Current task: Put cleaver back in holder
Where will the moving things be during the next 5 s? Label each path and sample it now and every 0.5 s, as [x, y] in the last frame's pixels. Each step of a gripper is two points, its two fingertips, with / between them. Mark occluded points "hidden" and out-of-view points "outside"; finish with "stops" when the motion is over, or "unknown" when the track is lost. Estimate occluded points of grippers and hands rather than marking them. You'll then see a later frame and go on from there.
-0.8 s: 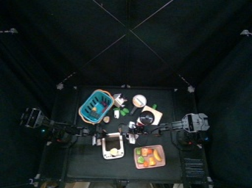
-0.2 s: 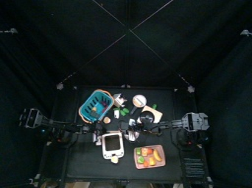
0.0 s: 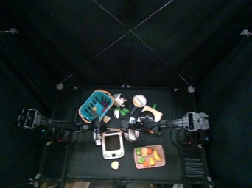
wooden toy cleaver: [117, 130] [116, 129] [115, 128] [115, 119] [117, 110] [120, 105] [119, 103] stops
robot's left gripper: [110, 127]/[110, 131] [109, 120]/[109, 129] [105, 115]/[106, 123] [102, 109]/[104, 117] [100, 109]/[102, 118] [98, 110]/[100, 119] stops
robot's right gripper: [121, 132]/[121, 129] [119, 131]/[119, 128] [121, 130]/[121, 128] [121, 124]/[122, 121] [122, 112]/[123, 111] [126, 107]/[127, 106] [126, 103]/[128, 101] stops

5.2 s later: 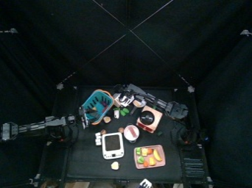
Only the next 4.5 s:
robot's right gripper: [128, 104]/[130, 102] [127, 104]/[129, 102] [127, 104]/[128, 103] [125, 102]/[126, 100] [125, 104]/[126, 102] [126, 103]/[127, 102] [125, 102]/[127, 99] [122, 101]/[124, 97] [119, 100]/[123, 95] [119, 103]/[123, 97]

